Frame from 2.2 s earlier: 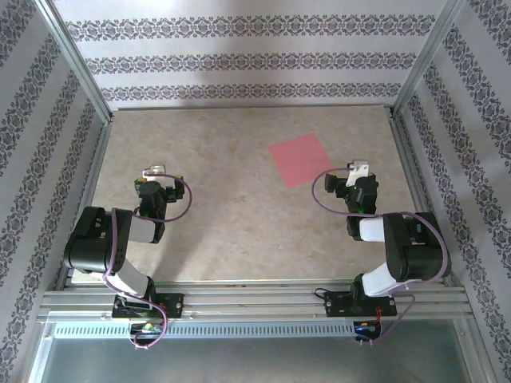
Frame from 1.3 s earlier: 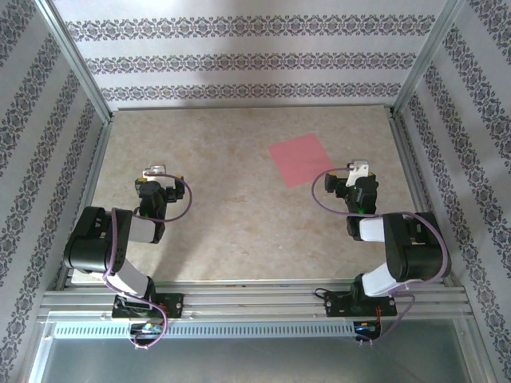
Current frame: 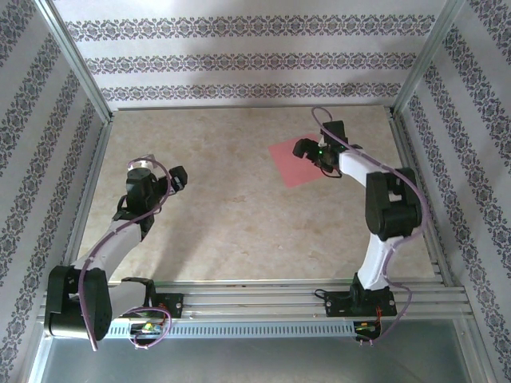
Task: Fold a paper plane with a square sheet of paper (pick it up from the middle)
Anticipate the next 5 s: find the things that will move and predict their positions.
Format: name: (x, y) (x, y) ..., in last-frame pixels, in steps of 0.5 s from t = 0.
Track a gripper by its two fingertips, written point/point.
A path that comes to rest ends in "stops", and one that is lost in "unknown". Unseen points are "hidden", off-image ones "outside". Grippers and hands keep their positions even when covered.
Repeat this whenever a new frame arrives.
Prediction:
pink sheet of paper: (302, 160) (287, 170) (273, 180) (253, 196) (244, 204) (243, 209) (241, 217) (240, 219) (240, 218) (240, 218) (251, 210)
robot's left gripper: (155, 178)/(180, 170) (162, 182)/(186, 174) (167, 182)/(189, 173) (175, 189)/(196, 177) (201, 203)/(223, 190) (212, 207)/(233, 194) (219, 209)/(242, 200) (225, 219)/(249, 215) (227, 219)/(249, 217) (228, 220)/(246, 218) (235, 218)/(244, 217)
robot's right gripper: (299, 151)/(318, 161) (286, 152)/(306, 162) (274, 164)/(293, 177) (230, 190)/(247, 206) (255, 179)/(267, 184) (255, 194)/(268, 199) (267, 194)/(280, 205) (290, 184)/(311, 196) stops

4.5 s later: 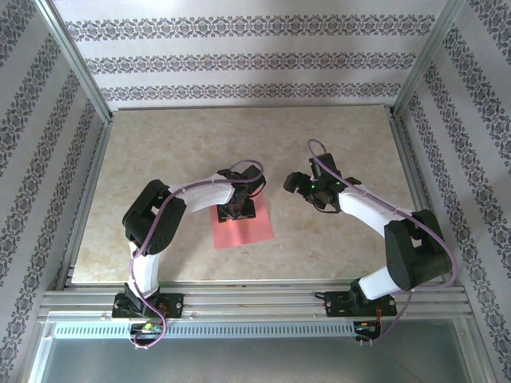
pink sheet of paper: (240, 218) (251, 210) (258, 205) (259, 204) (257, 204) (255, 205) (252, 206) (248, 206) (246, 206) stops
robot's left gripper: (228, 220)/(246, 218) (235, 218)/(245, 217) (252, 199)/(258, 196) (249, 204)/(255, 200) (239, 208)/(249, 203) (236, 204)/(252, 200) (233, 208)/(245, 206) (228, 207)/(240, 205) (227, 207)/(239, 205) (226, 207)/(236, 205) (226, 208)/(235, 206)
robot's right gripper: (289, 186)/(309, 197) (287, 184)/(307, 196) (280, 181)/(293, 190) (262, 206)/(267, 209) (260, 207)/(264, 209) (258, 206)/(263, 208) (266, 192)/(273, 196) (266, 197)/(273, 201) (258, 202)/(266, 206) (252, 205)/(257, 208) (250, 206)/(256, 208)

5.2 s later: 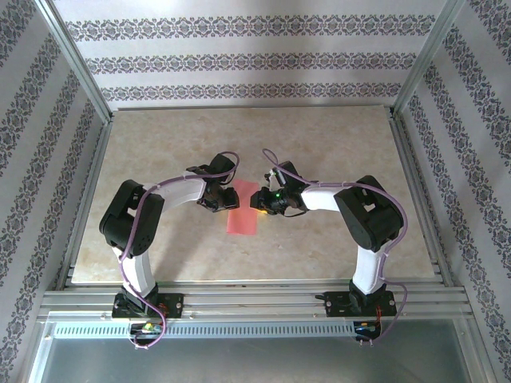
robot's left gripper: (226, 208)/(235, 207) (225, 209)/(235, 207) (225, 209)/(234, 207) (225, 209)/(234, 207) (225, 209)/(235, 207) (225, 209)/(234, 208) (225, 209)/(235, 208) (225, 209)/(235, 208) (228, 194)/(238, 192) (236, 207)/(238, 206) (230, 212)/(231, 212)
robot's right gripper: (250, 206)/(255, 208) (254, 196)/(260, 198) (255, 197)/(261, 199) (255, 198)/(260, 200) (249, 204)/(254, 206) (249, 205)/(254, 207) (249, 204)/(254, 206) (251, 207)/(254, 209) stops

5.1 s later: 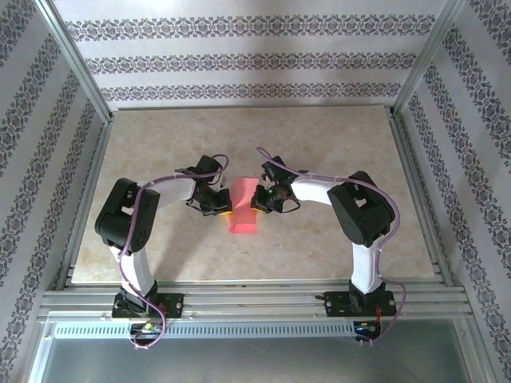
robot's left gripper: (229, 212)/(230, 212) (233, 206)/(235, 205) (231, 219)/(233, 218) (225, 220)/(227, 219) (233, 225)/(235, 225) (225, 237)/(227, 237) (232, 224)/(234, 223) (225, 239)/(226, 239) (233, 197)/(234, 197) stops

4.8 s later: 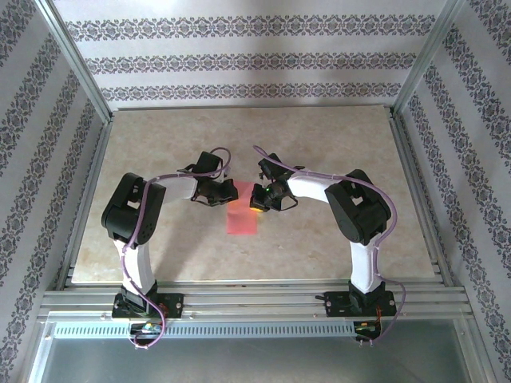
robot's left gripper: (236, 199)/(237, 198) (229, 195)/(231, 195) (229, 186)/(231, 185) (232, 186)/(234, 185) (229, 185)/(231, 184) (219, 177)/(222, 176) (232, 199)/(234, 197) (235, 202)/(237, 201) stops
robot's right gripper: (253, 210)/(253, 210) (253, 210)/(254, 210) (253, 209)/(254, 209) (254, 209)/(254, 209) (254, 210)/(254, 210) (254, 209)/(254, 209) (258, 207)/(258, 207) (257, 205)/(258, 206) (243, 217)/(243, 217) (238, 223)/(238, 223) (238, 227)/(238, 227)

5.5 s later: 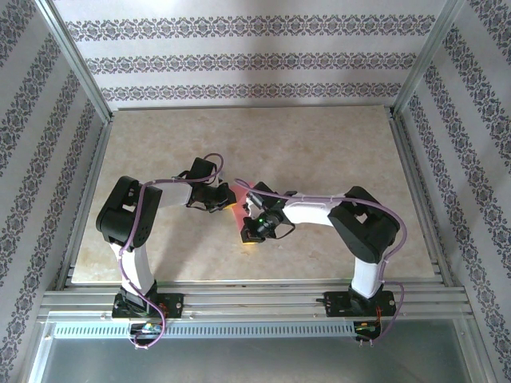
robot's left gripper: (235, 204)/(236, 203) (236, 198)/(238, 197) (236, 196)/(241, 194) (237, 204)/(242, 201) (237, 204)/(242, 201) (237, 206)/(241, 203) (236, 208)/(241, 205) (237, 208)/(241, 205) (237, 206)/(242, 204) (237, 203)/(241, 201) (235, 201)/(238, 200)
robot's right gripper: (244, 242)/(244, 242) (250, 216)/(251, 216) (262, 207)/(267, 209) (260, 218)/(268, 222) (258, 223)/(264, 226) (259, 225)/(263, 226) (261, 225)/(261, 225) (252, 218)/(252, 218) (250, 217)/(250, 217) (248, 216)/(248, 216) (247, 214)/(247, 214)

